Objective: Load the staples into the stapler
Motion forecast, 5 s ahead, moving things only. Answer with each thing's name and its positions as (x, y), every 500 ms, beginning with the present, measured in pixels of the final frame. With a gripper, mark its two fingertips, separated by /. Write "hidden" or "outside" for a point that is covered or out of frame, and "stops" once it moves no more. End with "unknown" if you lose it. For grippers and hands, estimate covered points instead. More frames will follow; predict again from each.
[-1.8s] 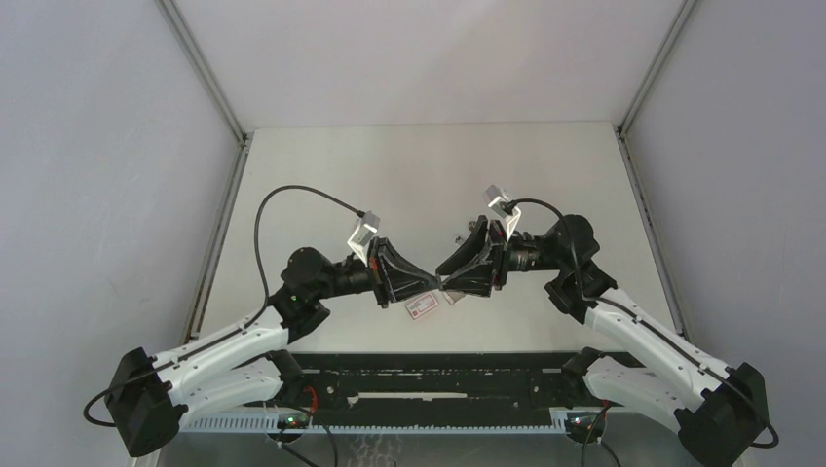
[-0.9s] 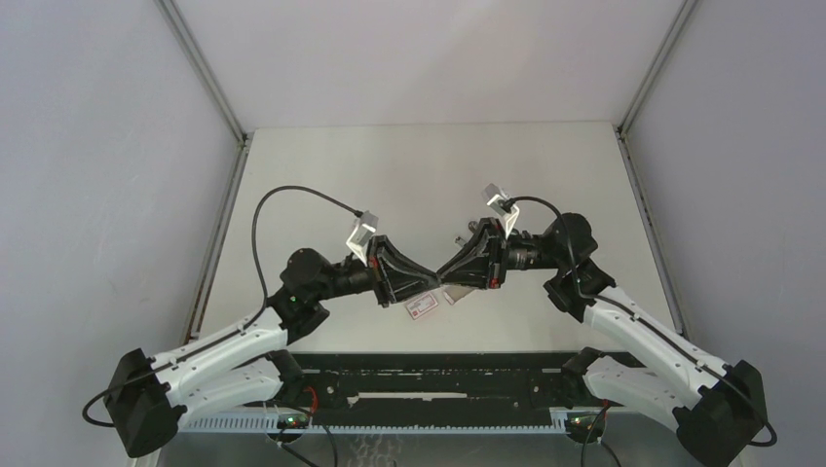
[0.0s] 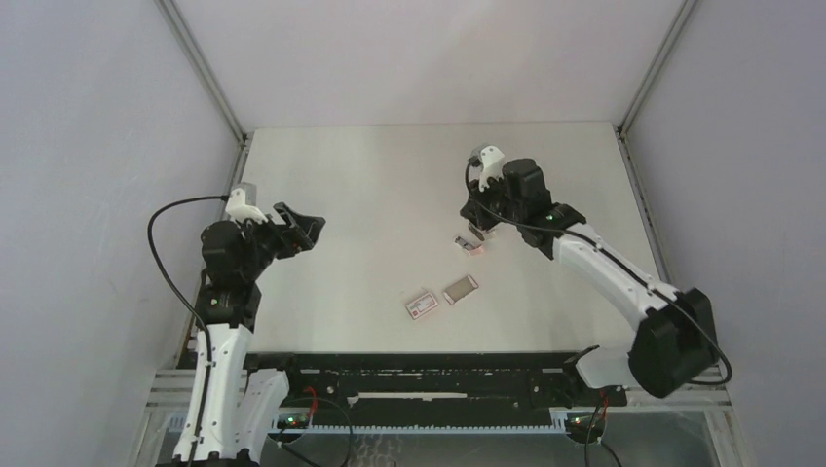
robot's left gripper: (297, 225)/(322, 219) (281, 234)/(311, 227) stops
robot's right gripper: (464, 210)/(467, 209) (467, 199)/(470, 197) (470, 212)/(473, 210) (473, 219)/(475, 217) (473, 220)/(475, 218) (473, 221)/(475, 219) (473, 222)/(475, 220) (473, 223)/(476, 220) (472, 225)/(478, 220) (476, 222)/(484, 219) (479, 216)/(487, 214)

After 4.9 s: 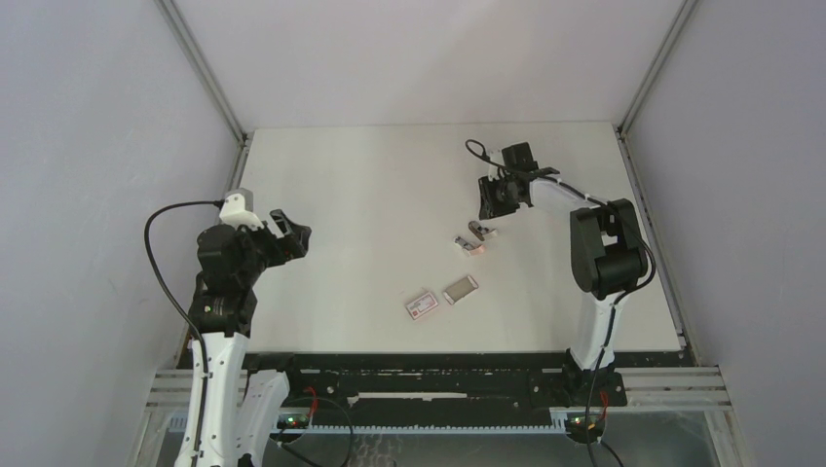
silver staple strip: (476, 226) (476, 226) (476, 226) (476, 226) (476, 226) (476, 223) (468, 220) (438, 235) (416, 255) stops
robot's right gripper: (481, 217)/(488, 215) (477, 211)/(483, 210) (478, 221)/(483, 220) (478, 222)/(483, 221) (478, 222)/(480, 221) (479, 220)/(481, 220) (476, 214)/(478, 214) (425, 232)/(426, 232) (417, 250)/(418, 250) (420, 250)/(425, 248) (417, 253)/(425, 247)

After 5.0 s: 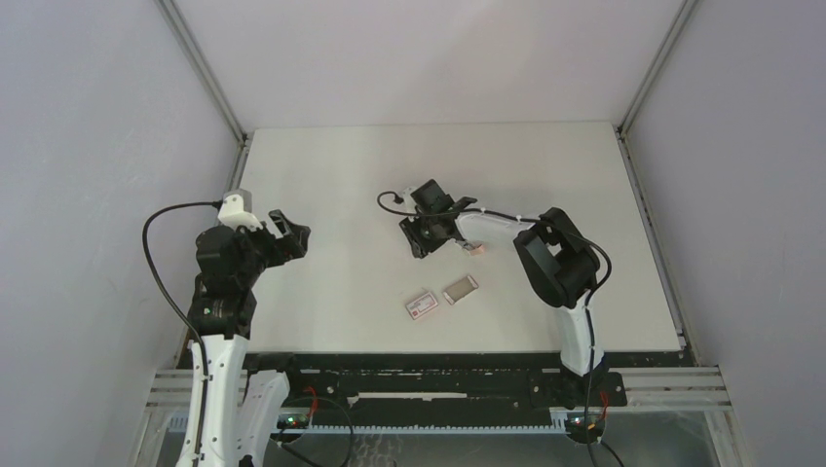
robot's right gripper: (416, 254)/(425, 247) (416, 255)/(424, 248) (416, 254)/(421, 249) (415, 253)/(418, 250) (432, 233)/(435, 231) (473, 211)/(476, 209) (470, 212)/(472, 211) (473, 218)/(475, 216) stops

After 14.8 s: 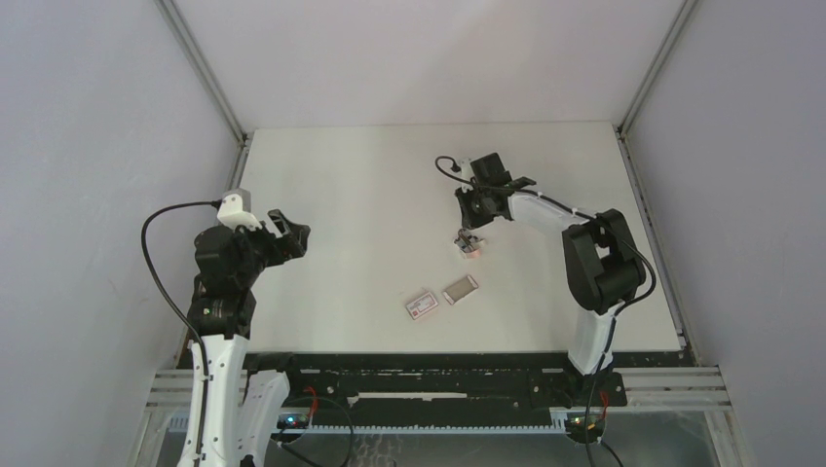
robot's left gripper: (276, 234)/(306, 227) (276, 234)/(306, 227) (276, 234)/(306, 227) (276, 234)/(306, 227) (276, 234)/(306, 227) (276, 234)/(306, 227) (304, 234)/(334, 232) (429, 235)/(457, 251) (467, 234)/(490, 253) (469, 244)/(482, 255) (474, 246)/(478, 249)
robot's right gripper: (465, 225)/(468, 224) (468, 230)/(469, 229) (466, 230)/(468, 230) (468, 231)/(471, 229) (470, 233)/(472, 232) (471, 233)/(474, 232) (478, 216)/(496, 212) (507, 236)/(527, 238) (523, 229)/(541, 234) stops

